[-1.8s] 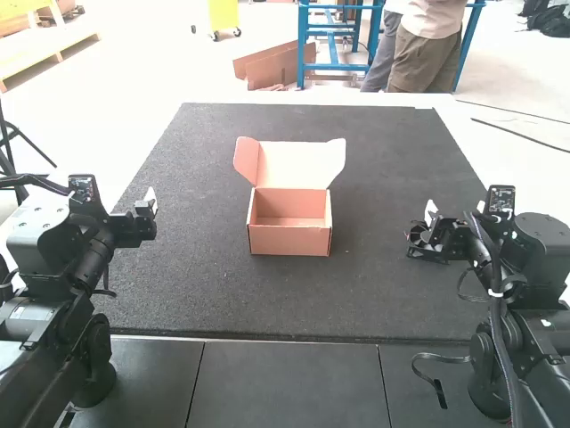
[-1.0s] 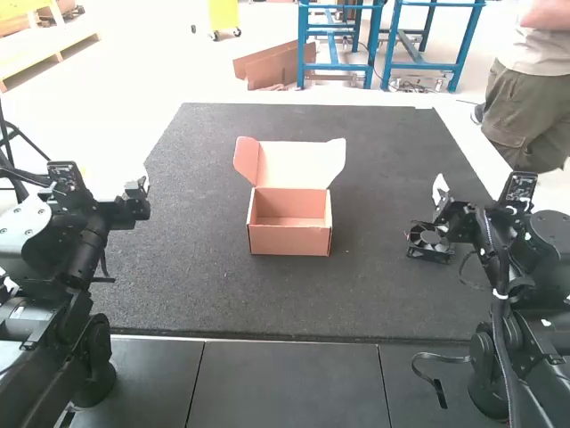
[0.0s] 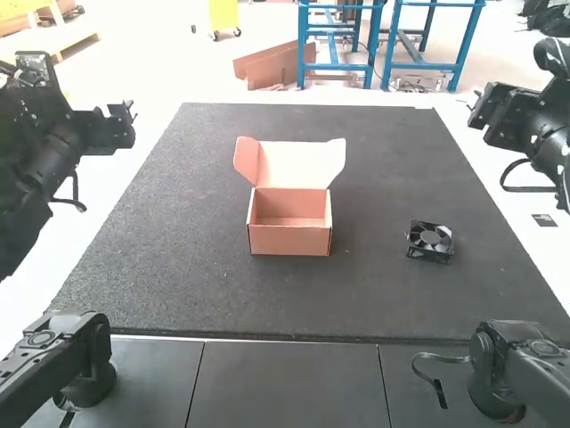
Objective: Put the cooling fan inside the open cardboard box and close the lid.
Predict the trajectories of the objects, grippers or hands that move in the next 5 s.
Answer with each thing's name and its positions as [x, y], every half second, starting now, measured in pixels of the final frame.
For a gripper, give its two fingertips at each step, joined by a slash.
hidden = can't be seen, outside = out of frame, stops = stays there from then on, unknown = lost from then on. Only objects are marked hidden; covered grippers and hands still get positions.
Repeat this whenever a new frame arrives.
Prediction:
black cooling fan: [430, 242] [430, 242] [430, 242] [430, 242] [430, 242] [430, 242] [431, 242] [431, 241] [433, 215] [410, 170] [338, 144]
robot's left gripper: [71, 102]/[129, 99] [96, 139]/[149, 136] [98, 132]/[151, 131] [102, 136]/[154, 137] [102, 135]/[154, 136] [102, 135]/[154, 136] [101, 131]/[154, 132] [101, 133]/[153, 133] [106, 142]/[158, 144] [117, 148]/[168, 151] [113, 155]/[164, 159]
robot's right gripper: [476, 96]/[532, 106] [463, 148]/[516, 148] [460, 215]/[505, 213] [454, 229]/[495, 235] [447, 234]/[485, 240] [444, 239]/[483, 246] [450, 245]/[478, 250] [452, 246]/[452, 246] [453, 220]/[453, 220] [454, 151]/[454, 151] [363, 148]/[364, 148]

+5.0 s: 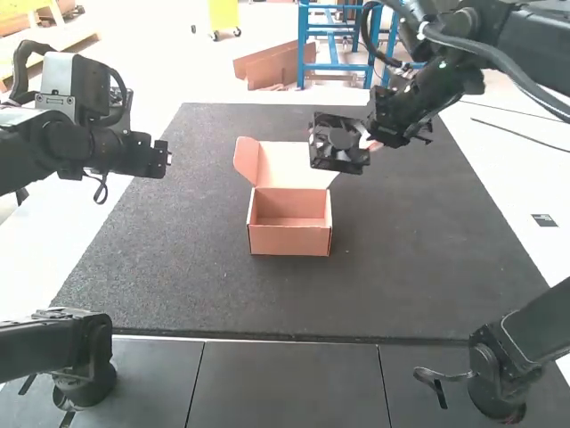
black cooling fan: [338, 144] [305, 168] [290, 191] [287, 209] [288, 209] [288, 215] [289, 224] stops
robot's left gripper: [113, 155]/[164, 159] [102, 152]/[156, 158] [100, 152]/[154, 157] [95, 155]/[150, 159] [95, 155]/[150, 160] [96, 148]/[150, 153] [119, 151]/[168, 155] [156, 144]/[198, 149] [174, 137]/[213, 142] [206, 138]/[242, 141] [213, 143]/[249, 145]
robot's right gripper: [363, 148]/[364, 148] [322, 176]/[322, 176] [310, 195]/[310, 195] [308, 207]/[308, 207] [307, 203]/[307, 203] [285, 183]/[317, 188] [323, 128]/[360, 132] [335, 138]/[370, 137] [329, 135]/[364, 132] [324, 140]/[358, 138] [322, 136]/[347, 135]

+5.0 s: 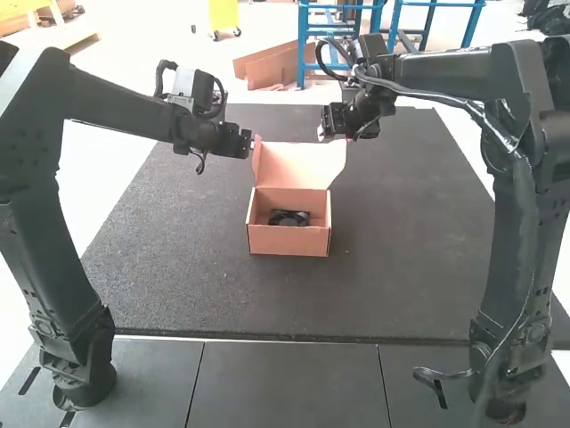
robot's left gripper: [213, 143]/[249, 145] [213, 143]/[249, 145] [213, 143]/[249, 145] [213, 142]/[249, 144] [213, 145]/[249, 147] [212, 151]/[248, 153] [210, 143]/[247, 145] [217, 152]/[253, 155] [220, 158]/[257, 161] [220, 165]/[256, 167] [209, 180]/[246, 184]
robot's right gripper: [322, 136]/[347, 135] [326, 142]/[342, 141] [331, 143]/[336, 143] [333, 142]/[333, 142] [330, 145]/[330, 145] [330, 149]/[330, 149] [327, 155]/[327, 155] [325, 159]/[325, 159] [323, 175]/[323, 175] [326, 188]/[326, 188] [330, 210]/[330, 210]

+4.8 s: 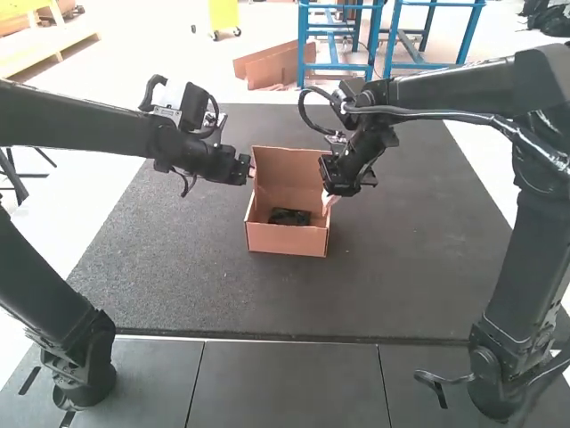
cardboard box with hinged lid: [288, 202] [288, 203] [288, 205] [288, 205] [288, 207] [288, 211] [288, 217] stops
robot's left gripper: [215, 173]/[252, 175] [195, 178]/[234, 184] [186, 120]/[229, 125] [228, 111]/[268, 118] [247, 133]/[284, 142] [245, 154]/[282, 165] [242, 179]/[279, 191] [248, 198]/[283, 213] [234, 78]/[277, 84] [198, 59]/[244, 66] [168, 97]/[214, 103]
robot's right gripper: [327, 202]/[327, 202] [314, 211]/[344, 210] [317, 146]/[353, 150] [383, 114]/[425, 118] [382, 114]/[424, 118] [379, 114]/[420, 119] [378, 115]/[419, 120] [378, 117]/[419, 122] [376, 118]/[416, 123] [385, 79]/[428, 81] [422, 99]/[470, 101]

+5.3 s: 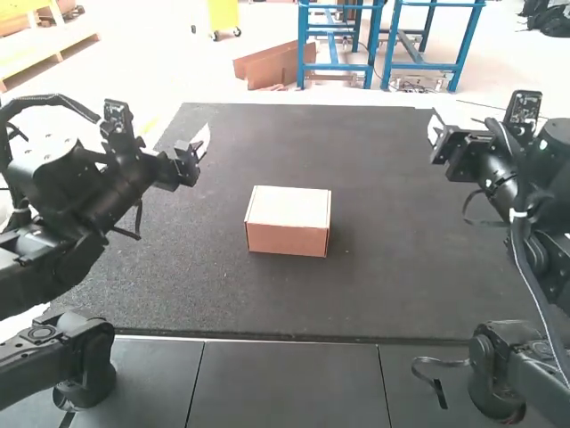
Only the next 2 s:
robot's left gripper: [159, 126]/[205, 134] [159, 167]/[203, 177] [147, 188]/[191, 195] [129, 193]/[175, 195] [126, 199]/[173, 200]
robot's right gripper: [436, 126]/[486, 127] [443, 164]/[494, 165] [440, 183]/[491, 183] [433, 203]/[481, 204] [433, 206]/[480, 207]

